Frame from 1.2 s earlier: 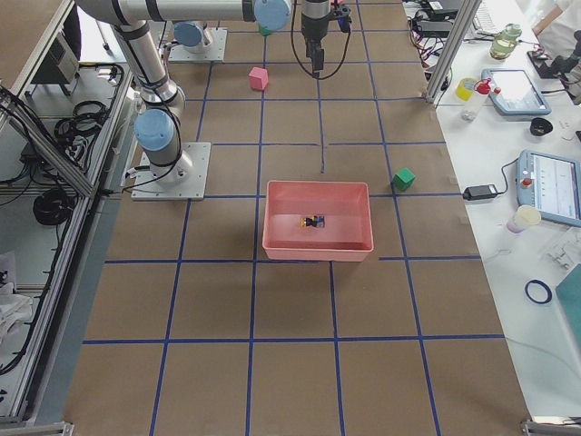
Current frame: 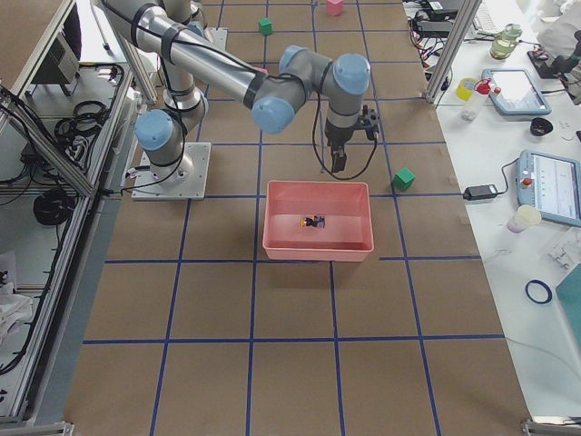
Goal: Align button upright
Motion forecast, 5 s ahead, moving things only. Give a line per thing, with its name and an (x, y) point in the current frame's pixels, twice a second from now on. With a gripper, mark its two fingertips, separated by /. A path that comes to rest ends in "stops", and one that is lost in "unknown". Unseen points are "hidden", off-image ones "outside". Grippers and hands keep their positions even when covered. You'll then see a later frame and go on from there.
yellow-capped push button: (313, 222) (313, 222) (313, 222) (313, 222) (313, 222) (313, 222) (313, 222) (313, 222) (313, 221) (320, 193) (330, 154)
robot's right gripper: (331, 146)/(335, 170) (326, 191)/(329, 215) (322, 201)/(324, 225) (322, 202)/(324, 226) (322, 203)/(324, 226) (321, 207)/(321, 230) (316, 210)/(317, 233) (314, 214)/(314, 233) (315, 219)/(316, 227) (330, 191)/(331, 199) (343, 131)/(345, 138)

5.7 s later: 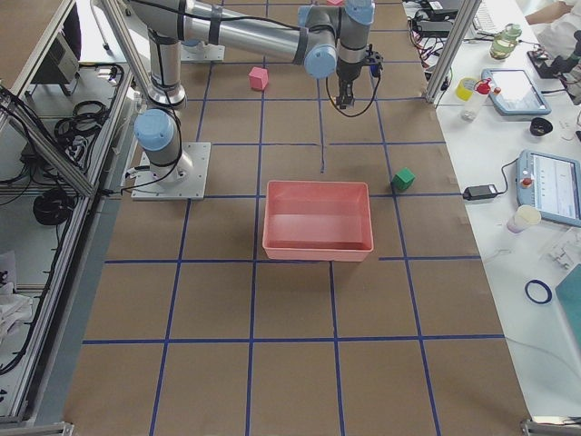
yellow-capped push button: (343, 103) (334, 89) (328, 87) (323, 92) stops
robot's left gripper: outside outside outside outside outside/(306, 0) outside/(305, 0) outside outside/(291, 3) (281, 13)/(279, 24) (279, 37)/(276, 48) (282, 52)/(278, 63)
robot's right gripper: (336, 86)/(337, 91) (329, 85)/(329, 90) (325, 90)/(326, 95) (323, 92)/(324, 97) (320, 93)/(321, 100) (320, 82)/(324, 96) (326, 80)/(332, 96) (320, 75)/(328, 92) (318, 68)/(325, 85) stops

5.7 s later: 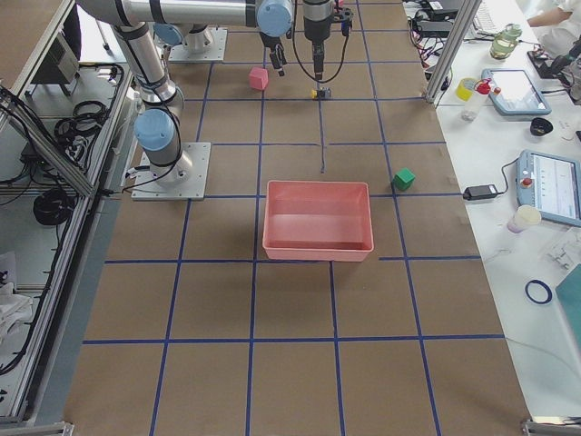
yellow-capped push button: (321, 94) (321, 94) (321, 94) (321, 94) (321, 94) (321, 94) (321, 94) (321, 94) (321, 94) (320, 88) (314, 78)
robot's left gripper: (285, 65)/(283, 76) (291, 70)/(292, 80) (296, 75)/(297, 87) (303, 81)/(305, 93) (311, 86)/(314, 98) (311, 89)/(313, 101) (313, 89)/(314, 101) (314, 88)/(315, 100) (316, 92)/(317, 98) (315, 89)/(315, 95) (310, 77)/(310, 82)

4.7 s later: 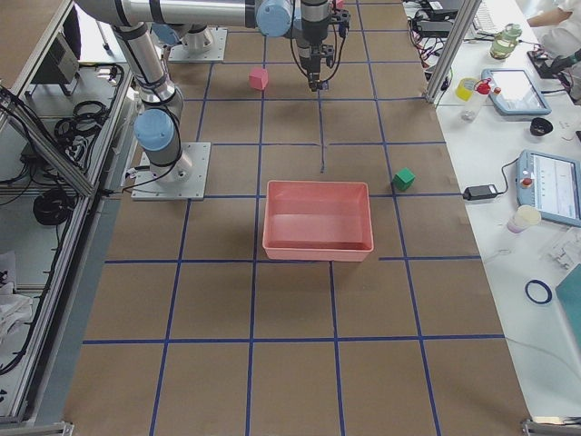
yellow-capped push button: (320, 86) (311, 72) (302, 58) (293, 43) (291, 49) (289, 55) (295, 64) (300, 73) (298, 75) (296, 78) (295, 79)
robot's left gripper: (314, 85)/(315, 90) (305, 70)/(305, 76) (293, 49)/(294, 55) (287, 39)/(286, 44) (283, 41)/(281, 46) (288, 50)/(285, 54) (299, 57)/(297, 60) (297, 67)/(294, 71) (293, 70)/(289, 73) stops

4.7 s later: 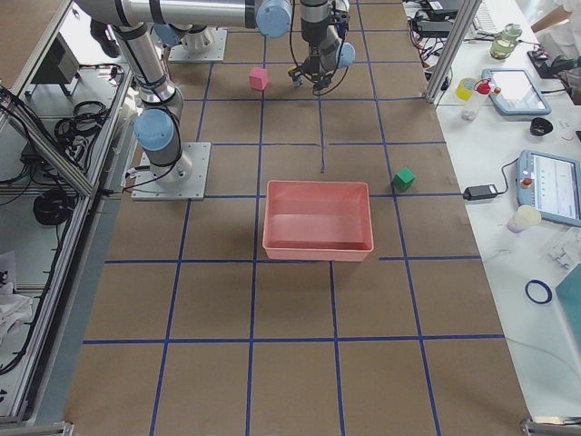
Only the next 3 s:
robot's left gripper: (294, 70)/(289, 74) (295, 72)/(290, 75) (301, 72)/(291, 79) (301, 58)/(288, 68) (308, 34)/(301, 48) (326, 5)/(328, 19) outside

